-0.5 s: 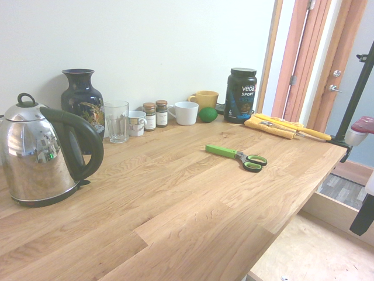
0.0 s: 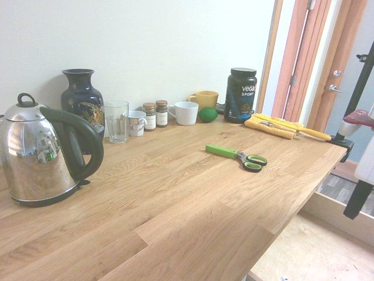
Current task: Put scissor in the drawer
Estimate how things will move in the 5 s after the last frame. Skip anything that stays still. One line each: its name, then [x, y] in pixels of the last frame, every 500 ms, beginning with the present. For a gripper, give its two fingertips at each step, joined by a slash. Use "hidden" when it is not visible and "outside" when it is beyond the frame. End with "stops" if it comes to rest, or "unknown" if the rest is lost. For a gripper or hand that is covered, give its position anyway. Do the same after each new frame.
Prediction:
green and black scissors: [238, 157] [238, 157] [238, 157] [238, 157] [238, 157] [238, 157] [238, 157] [239, 158] [240, 159] [241, 158] [243, 147]
robot gripper with black fingers: [348, 217]/[373, 200] [311, 193]/[332, 178] [274, 169]/[290, 157] [246, 155]/[260, 146] [237, 160]/[252, 151] [237, 164]/[251, 155] [239, 165]/[252, 156] [240, 164]/[251, 157] [241, 163]/[249, 158] [242, 160]/[248, 157] [244, 149]/[250, 146]

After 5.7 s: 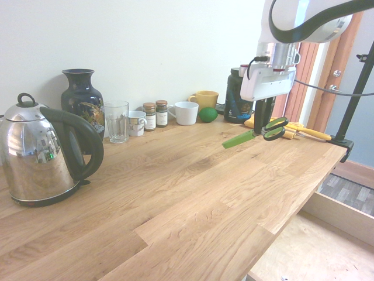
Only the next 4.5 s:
green and black scissors: [257, 133] [297, 159] [338, 186] [360, 209] [355, 229] [350, 248] [343, 261] [338, 265] stops
robot gripper with black fingers: [258, 135]/[264, 132] [301, 161]/[306, 157] [344, 187]/[349, 183] [367, 210]/[371, 206] [360, 230]/[365, 225] [352, 249]/[358, 245] [346, 264]/[352, 259] [341, 271]/[347, 266] [340, 270]/[345, 266] [339, 269]/[343, 264]

